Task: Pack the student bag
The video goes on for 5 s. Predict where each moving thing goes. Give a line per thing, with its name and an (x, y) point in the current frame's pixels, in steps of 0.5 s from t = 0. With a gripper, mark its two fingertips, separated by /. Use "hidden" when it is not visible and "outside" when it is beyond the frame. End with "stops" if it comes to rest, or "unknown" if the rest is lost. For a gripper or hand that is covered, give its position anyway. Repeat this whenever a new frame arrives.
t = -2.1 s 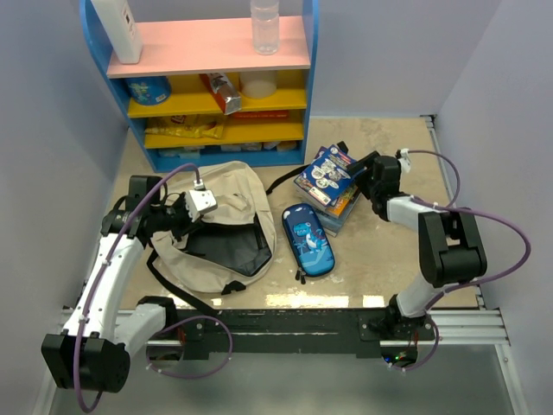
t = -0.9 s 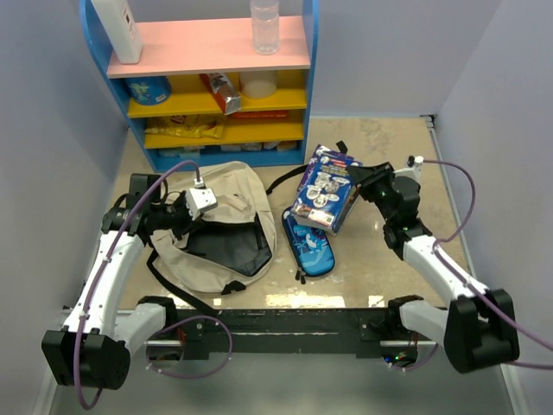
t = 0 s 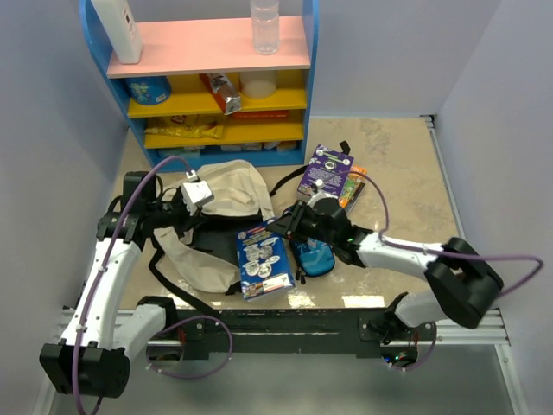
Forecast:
beige backpack: (214, 226) (212, 229) (202, 229) (207, 225) (205, 226) (204, 231) (208, 231) (214, 230) stops
blue illustrated book: (264, 260) (237, 242) (222, 234) (225, 224) (223, 221) (213, 227) (211, 234) (218, 236) stops
robot's left gripper: (208, 216)/(208, 217) (210, 234)/(210, 234) (209, 238)/(209, 238) (211, 235)/(211, 236) (212, 231)/(212, 232) (215, 227)/(215, 228) (215, 236)/(216, 237) stops
robot's right gripper: (267, 228)/(271, 230) (242, 200)/(245, 202) (229, 190)/(231, 193) (235, 179)/(236, 182) (238, 174)/(240, 177) (217, 188)/(220, 191) (208, 209)/(220, 215) (242, 199)/(260, 205) (327, 162)/(345, 178) (337, 154)/(354, 171) (329, 155)/(345, 171)

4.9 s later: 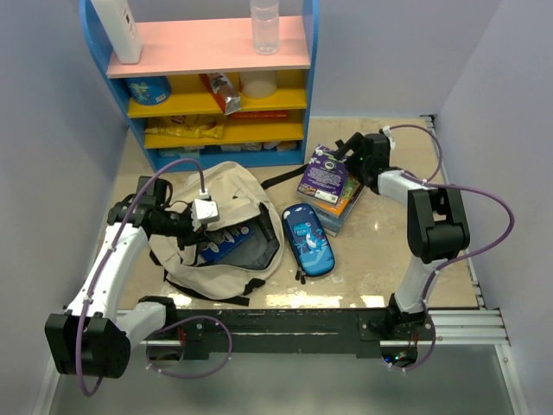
purple book: (326, 175) (319, 176) (314, 176) (311, 176) (306, 176) (305, 176) (305, 176) (305, 177) (311, 186) (283, 231) (258, 249)
robot's left gripper: (213, 237)/(213, 238) (214, 229)/(214, 230) (215, 225)/(215, 226) stops
robot's right gripper: (333, 155)/(349, 170) (324, 160)/(340, 173) (321, 167)/(338, 181) (320, 167)/(334, 181) (316, 159)/(328, 172) (317, 167)/(330, 182) (318, 172)/(332, 186) (312, 173)/(321, 181) (326, 168)/(328, 170) (297, 234)/(299, 236) (265, 243)/(267, 245)

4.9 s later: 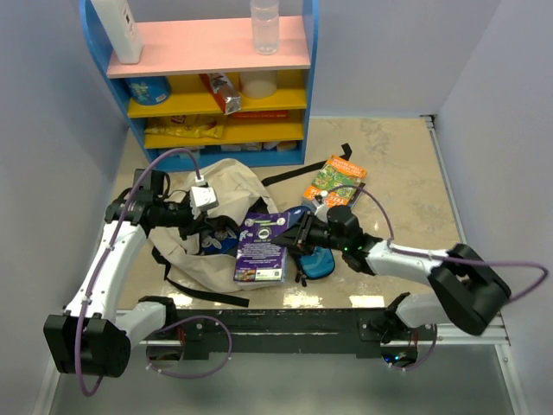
purple book: (262, 247) (244, 257) (236, 229) (239, 222) (228, 227) (221, 231) stops
robot's right gripper: (272, 241)/(274, 243) (253, 250)/(255, 252) (247, 212)/(249, 215) (252, 206)/(255, 208) (217, 218)/(224, 222) (240, 237)/(244, 238) (241, 245)/(241, 245) (248, 224)/(259, 227) (337, 191)/(350, 203) (357, 216)/(358, 217) (350, 209)/(351, 210)

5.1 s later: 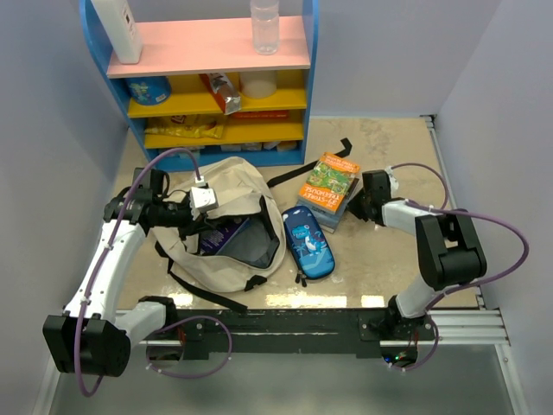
orange Treehouse book: (329, 183) (326, 182) (326, 182) (326, 182) (323, 183) (319, 184) (315, 186) (299, 224) (273, 254) (243, 244) (240, 234)
robot's right gripper: (347, 207)/(348, 208) (355, 187)/(362, 195) (354, 172)/(363, 184) (345, 163)/(354, 174) (346, 163)/(350, 168) (350, 152)/(352, 155) (348, 156)/(350, 159) (325, 184)/(326, 186) (284, 225)/(287, 227) (252, 203)/(254, 206) (249, 190)/(250, 193)

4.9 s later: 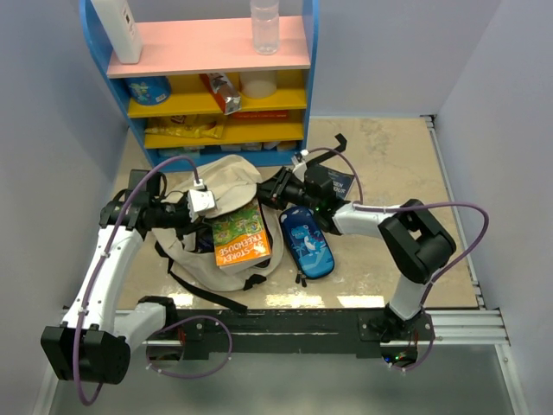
orange Treehouse book: (239, 234) (245, 233) (227, 221) (220, 227) (216, 230) stops
dark Nineteen Eighty-Four book: (323, 196) (323, 196) (323, 196) (323, 196) (323, 196) (323, 196) (322, 196) (318, 196) (312, 194) (307, 191) (304, 187)
robot's right gripper: (249, 190)/(250, 193) (265, 197)/(268, 200) (254, 189)/(257, 192) (239, 193)/(242, 196) (266, 187)/(283, 198) (344, 186)/(360, 202) (334, 194)/(348, 207) (330, 192)/(340, 202) (319, 190)/(329, 199) (316, 188)/(326, 197) (314, 187)/(324, 196)

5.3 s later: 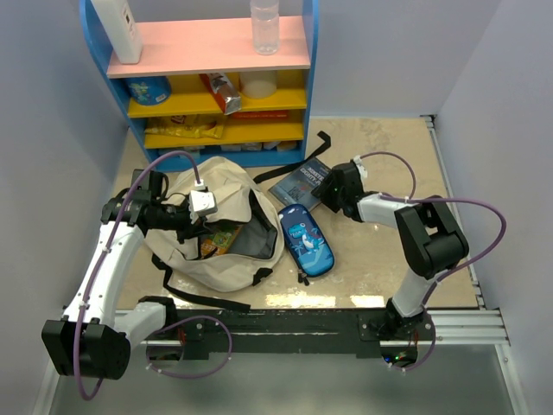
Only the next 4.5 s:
dark Nineteen Eighty-Four book: (302, 184) (303, 184) (303, 183) (303, 183) (303, 183) (303, 183) (305, 183) (307, 182) (307, 182) (313, 178)
robot's right gripper: (312, 192)/(321, 200) (317, 184)/(323, 190) (317, 177)/(327, 189) (322, 181)/(332, 194) (318, 182)/(328, 194) (318, 183)/(327, 196) (320, 182)/(328, 193) (319, 176)/(327, 188) (315, 179)/(321, 186) (320, 174)/(322, 177)

